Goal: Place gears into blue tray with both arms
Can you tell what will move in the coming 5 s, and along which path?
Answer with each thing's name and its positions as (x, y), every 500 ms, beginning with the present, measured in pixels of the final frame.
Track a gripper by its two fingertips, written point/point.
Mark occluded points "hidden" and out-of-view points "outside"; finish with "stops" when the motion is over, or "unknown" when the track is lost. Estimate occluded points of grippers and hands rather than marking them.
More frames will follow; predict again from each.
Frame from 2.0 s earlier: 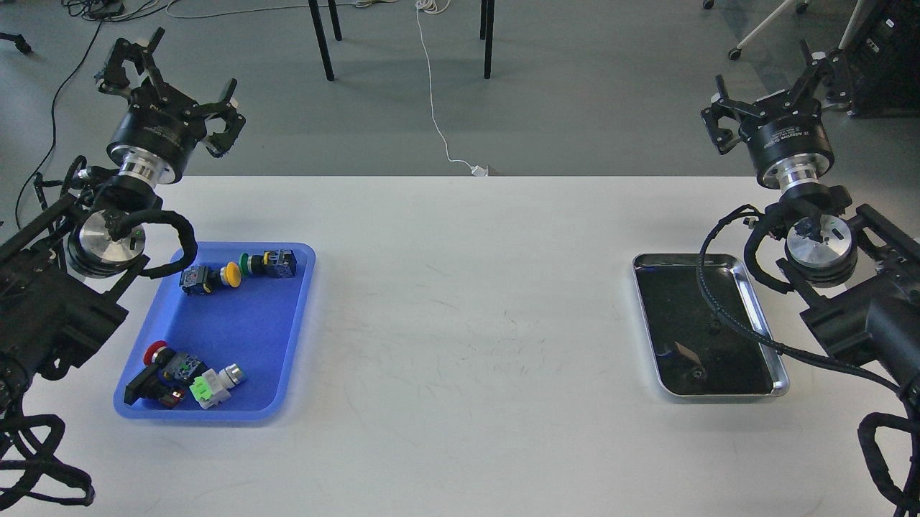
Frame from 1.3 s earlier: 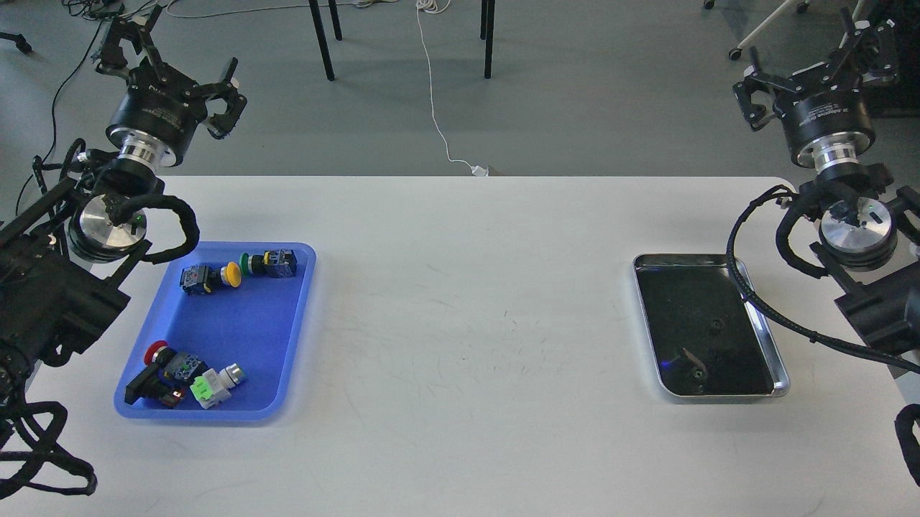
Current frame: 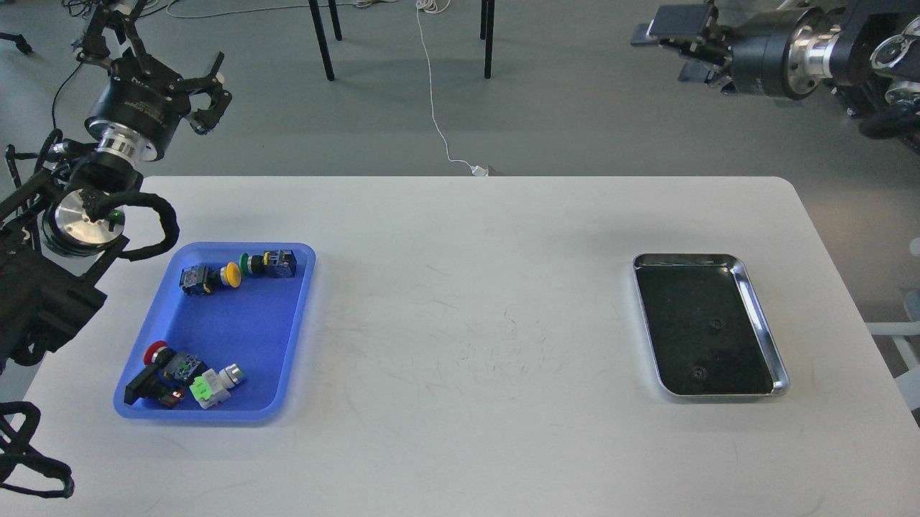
small black gear: (699, 373) (699, 373) (699, 373) (699, 373) (699, 373) (699, 374) (697, 367) (652, 329) (582, 315) (540, 308) (514, 321)
robot's left gripper: (142, 6)/(213, 55) (143, 7)/(215, 56) (135, 5)/(208, 54) outside/(171, 50) outside/(163, 49) (70, 0)/(149, 51) (67, 3)/(146, 53) (52, 1)/(132, 52) (49, 0)/(130, 51) outside/(111, 51) (30, 3)/(112, 54)
robot's right gripper: (640, 29)/(682, 66) (650, 186)/(702, 174) (688, 319)/(726, 304) (689, 354)/(717, 340) (680, 370)/(705, 357) (683, 381)/(701, 371) (700, 368)/(709, 363) (686, 340)/(694, 334) (577, 331)/(584, 324) (542, 318)/(550, 314) (512, 333)/(520, 329)

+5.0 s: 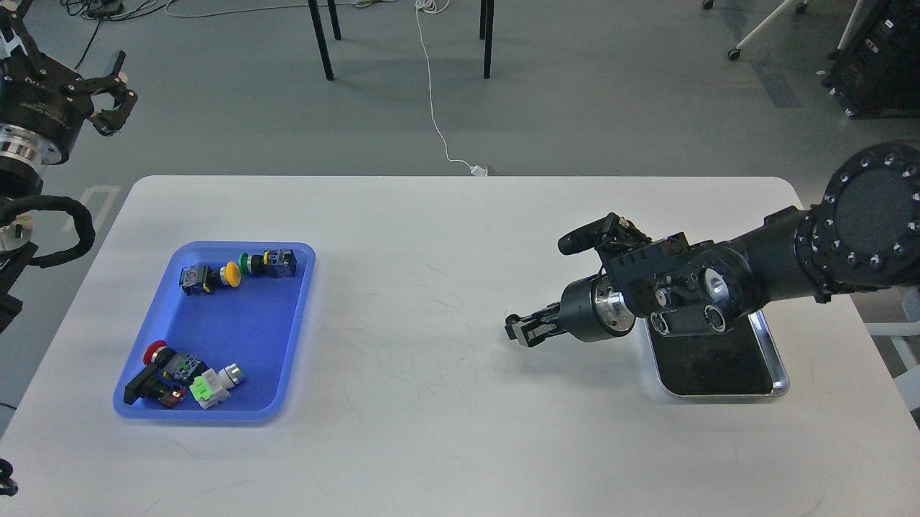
small black gear: (513, 322) (500, 322) (495, 316) (494, 316) (494, 316) (494, 316) (495, 317) (496, 320) (488, 322) (476, 314) (464, 304)
robot's left gripper: (30, 3)/(113, 54) (36, 6)/(117, 57) (23, 2)/(106, 54) outside/(232, 43) (491, 91)/(459, 124) (563, 326)/(530, 285) (522, 326)/(506, 302) (518, 331)/(506, 314) (502, 329)/(497, 322) (496, 308)/(492, 302) (486, 304)/(478, 294)
robot's right gripper: (512, 333)/(520, 329) (491, 334)/(513, 325) (446, 306)/(487, 291) (619, 93)/(639, 130) (787, 65)/(744, 129) (834, 189)/(777, 239) (827, 216)/(773, 265) (826, 215)/(771, 264) (830, 217)/(776, 265) (836, 211)/(780, 259) (836, 210)/(780, 258)

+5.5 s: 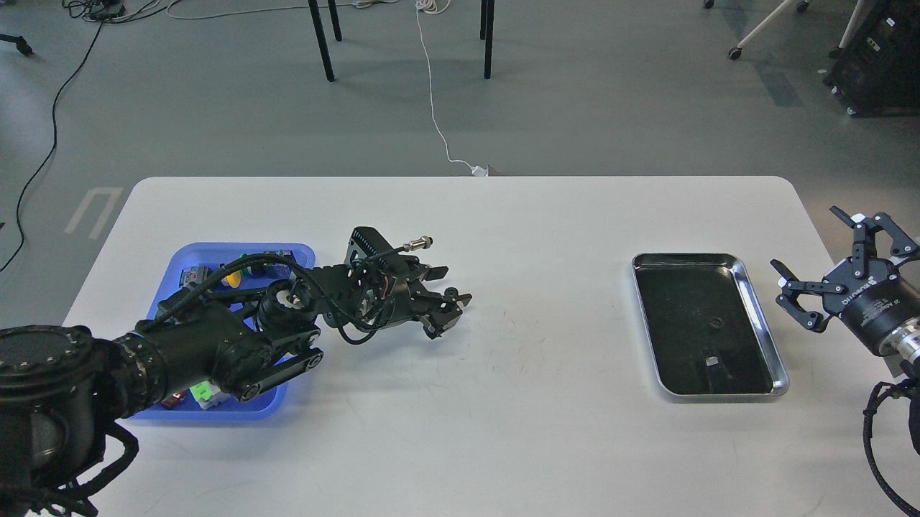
small black gear: (451, 294) (452, 294) (432, 289) (270, 254) (206, 317) (211, 327) stops
robot's left gripper: (469, 298)/(446, 274) (460, 297)/(448, 285) (461, 289)/(458, 285) (270, 255)/(265, 251) (218, 320)/(189, 302) (214, 246)/(169, 235) (195, 39)/(216, 102) outside/(198, 55) outside/(183, 42) outside/(178, 42) outside/(171, 40)
robot's right gripper: (834, 210)/(778, 258) (833, 210)/(777, 258) (834, 211)/(779, 259) (838, 207)/(781, 255) (843, 199)/(785, 247) (885, 172)/(824, 224) (873, 54)/(839, 122) (668, 186)/(702, 197) (670, 308)/(703, 288) (713, 340)/(738, 320) (711, 337)/(735, 318)

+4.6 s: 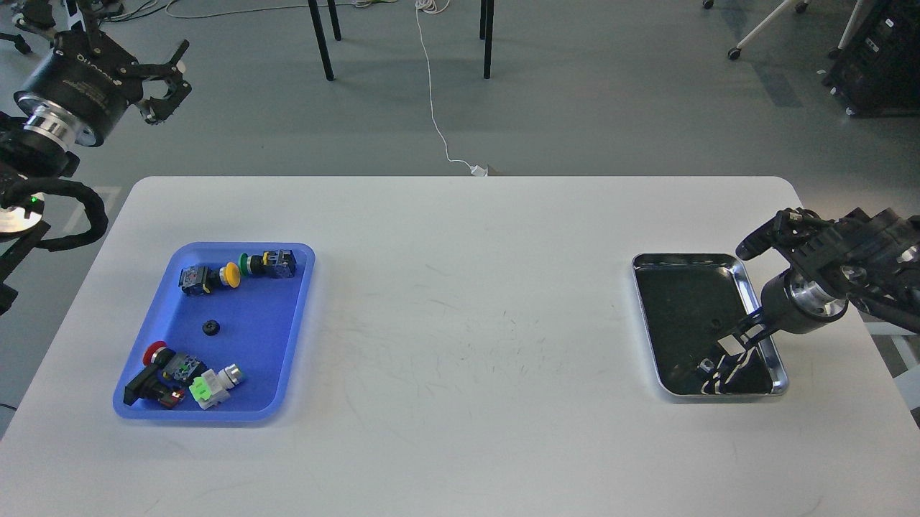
small black gear: (716, 325) (713, 326) (706, 329) (640, 315) (547, 304) (469, 327) (478, 334) stops
robot's left gripper: outside/(177, 42) outside/(170, 40) outside/(160, 39) outside/(152, 37) outside/(142, 35) outside/(123, 32) outside/(125, 36) outside/(137, 37) (353, 8)/(339, 61) (476, 240)/(434, 213) (468, 332)/(445, 296)
robot's right gripper: (721, 344)/(747, 325) (709, 333)/(733, 314) (706, 331)/(720, 320) (683, 309)/(689, 303) (534, 306)/(540, 301) (470, 335)/(477, 329) (469, 339)/(488, 323) (498, 213)/(537, 204) (712, 72)/(724, 118) (884, 83)/(825, 143) (866, 181)/(800, 226)

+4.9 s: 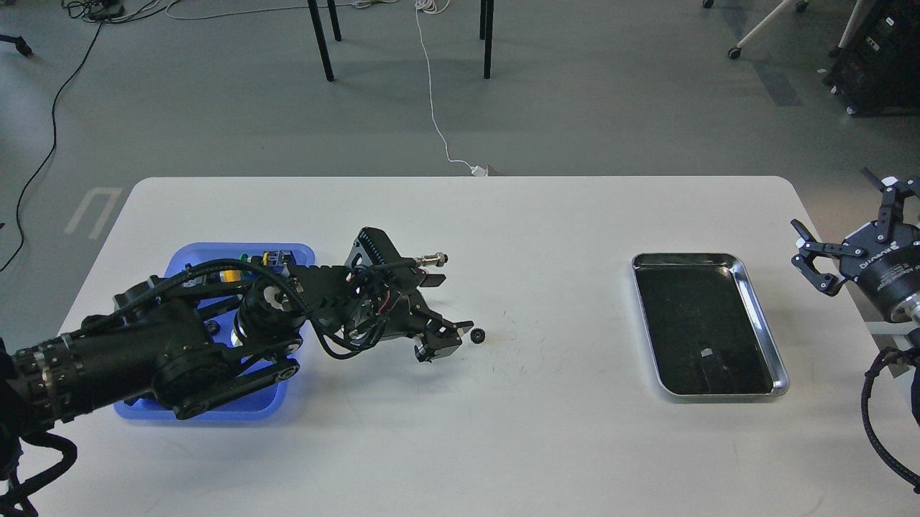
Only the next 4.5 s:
small black gear: (479, 336) (479, 336) (479, 336) (478, 335) (426, 309) (294, 280) (250, 322) (264, 330) stops
robot's left gripper: (468, 326)/(444, 289) (502, 345)/(481, 313) (491, 341)/(477, 320) (482, 342)/(472, 327) (472, 309)/(467, 303) (264, 287)/(258, 283) (260, 326)/(244, 316) (281, 311)/(244, 290) (282, 86)/(279, 138) (272, 31)/(319, 88)
robot's right gripper: (865, 175)/(799, 221) (875, 171)/(806, 215) (876, 170)/(807, 214) (880, 167)/(809, 211) (886, 163)/(814, 207) (879, 157)/(806, 199) (882, 157)/(809, 199) (885, 154)/(812, 196) outside/(853, 151) (897, 59)/(811, 98)

